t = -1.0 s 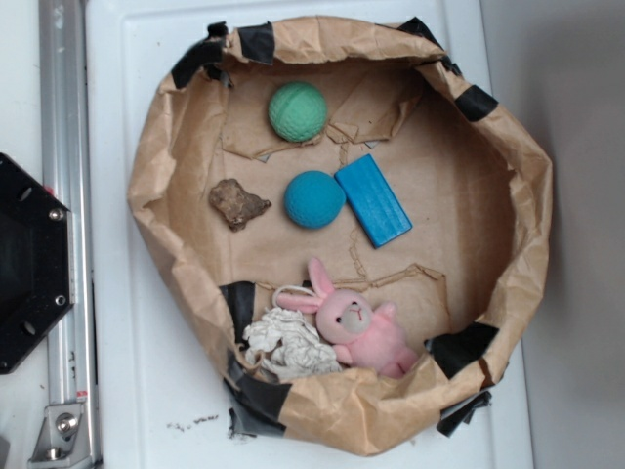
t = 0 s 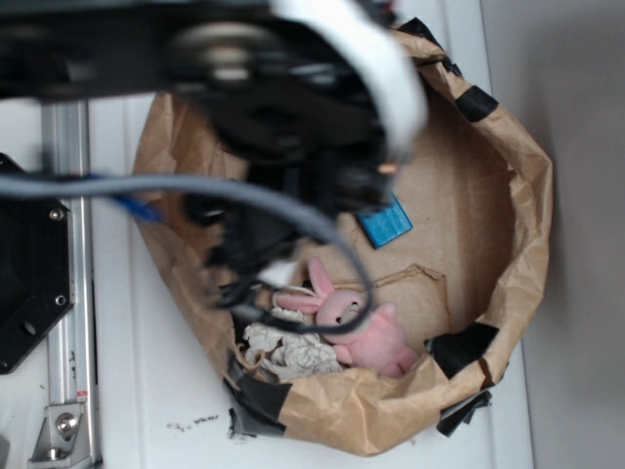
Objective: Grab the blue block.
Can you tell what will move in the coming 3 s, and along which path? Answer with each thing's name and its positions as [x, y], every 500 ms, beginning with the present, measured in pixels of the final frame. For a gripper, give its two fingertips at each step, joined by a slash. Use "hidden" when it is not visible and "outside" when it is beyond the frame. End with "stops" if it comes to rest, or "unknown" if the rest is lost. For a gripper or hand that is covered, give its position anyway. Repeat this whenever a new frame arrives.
blue block: [373, 200] [373, 200] hidden hidden hidden hidden [357, 186]
blue ball: hidden [313, 199] [310, 205] [306, 211] [302, 218] [296, 222] [290, 224]
robot's right gripper: [325, 130]/[278, 248] [448, 157]/[389, 226] [408, 173]/[349, 231] [392, 202]/[325, 257] [414, 204]/[353, 260] [410, 208]/[367, 250] [411, 169]/[373, 231]

